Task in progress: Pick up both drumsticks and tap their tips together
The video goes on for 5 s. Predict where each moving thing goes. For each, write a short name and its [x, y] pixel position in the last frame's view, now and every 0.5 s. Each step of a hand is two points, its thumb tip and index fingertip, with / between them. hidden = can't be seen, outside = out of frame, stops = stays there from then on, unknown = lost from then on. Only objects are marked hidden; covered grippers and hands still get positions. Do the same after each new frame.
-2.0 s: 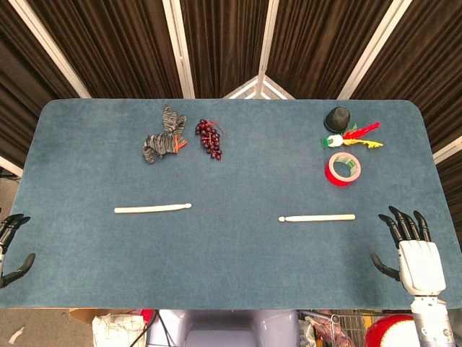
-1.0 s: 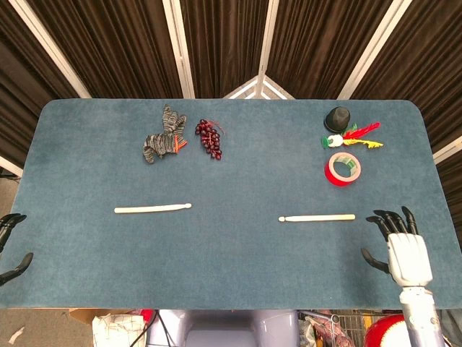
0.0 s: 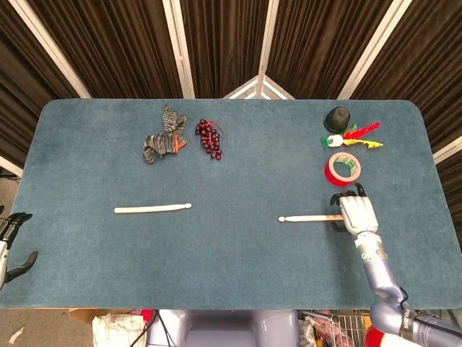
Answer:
wooden drumstick: [317, 218] [317, 218] [317, 218] [317, 217] [316, 217] [316, 216] [312, 213] [307, 209] [307, 204] [311, 199] [316, 196]
left robot hand: [36, 252]/[32, 215] [38, 250]/[34, 214] [38, 250]/[35, 214] [39, 250]/[36, 214] [39, 250]/[36, 214] [40, 250]/[37, 215] [41, 250]/[38, 214] [46, 247]/[44, 212] [64, 235]/[65, 201] [90, 219]/[96, 189] [110, 216]/[115, 191]
right robot hand: [333, 223]/[331, 204] [328, 224]/[328, 209] [325, 223]/[325, 211] [327, 222]/[327, 212] [325, 221]/[325, 211] [324, 221]/[324, 211] [321, 219]/[322, 210] [317, 216]/[318, 206] [317, 211]/[319, 202] [322, 206]/[324, 196] [325, 204]/[327, 194]

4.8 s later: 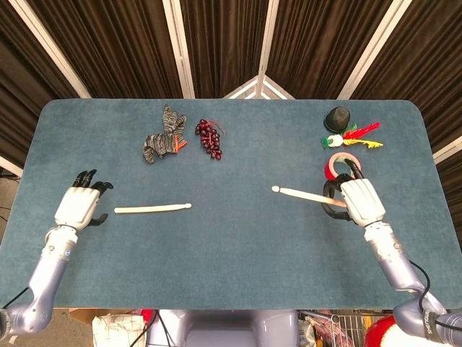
wooden drumstick: [314, 197] [318, 194] [323, 193] [326, 194] [327, 194] [328, 193] [330, 192] [330, 190] [328, 179] [318, 170] [291, 160]
wooden drumstick: [153, 209] [153, 209] [153, 209] [153, 209] [153, 209] [153, 208] [152, 206] [149, 198] [146, 179] [159, 172] [181, 175]
left robot hand: [107, 215]/[113, 187] [114, 217]/[119, 196] [126, 217]/[130, 201] [132, 216]/[135, 204] [135, 215]/[137, 205] [135, 214]/[138, 205] [135, 212]/[137, 203] [131, 207]/[133, 197] [126, 186]/[126, 177] [143, 181]/[142, 171] [167, 182]/[165, 173]
right robot hand: [323, 205]/[326, 195] [328, 202]/[330, 193] [332, 201]/[335, 192] [335, 202]/[337, 192] [336, 202]/[339, 192] [337, 201]/[340, 192] [339, 200]/[341, 191] [339, 198]/[342, 189] [337, 187]/[341, 177] [326, 179]/[330, 170] [302, 171]/[305, 161]

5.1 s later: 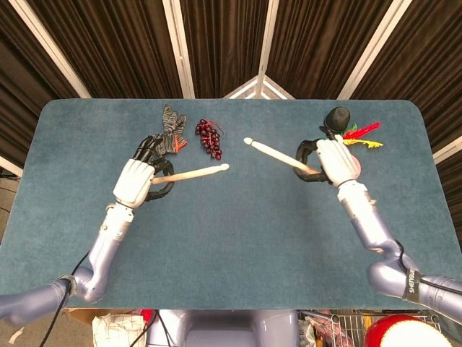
wooden drumstick: [285, 158] [258, 167] [246, 165] [251, 167] [250, 169] [250, 168] [249, 168] [264, 166] [287, 168] [302, 201] [309, 221]
wooden drumstick: [186, 176] [201, 176] [222, 179] [224, 178] [217, 172] [217, 172] [219, 173] [205, 172] [168, 167] [134, 188] [129, 207]
left robot hand: [172, 183]/[170, 173] [188, 183]/[187, 173] [212, 185]/[210, 176] [217, 184]/[214, 176] [208, 178]/[205, 170] [207, 179]/[204, 171] [210, 179]/[208, 171] [196, 177]/[193, 169] [157, 173]/[154, 163] [118, 194]/[116, 185] [111, 213]/[111, 203]
right robot hand: [296, 170]/[300, 160] [271, 178]/[274, 168] [260, 176]/[263, 167] [263, 177]/[267, 168] [262, 179]/[265, 170] [262, 179]/[265, 169] [261, 179]/[264, 169] [275, 177]/[279, 167] [298, 179]/[302, 169] [313, 208]/[313, 198] [318, 228]/[319, 218]

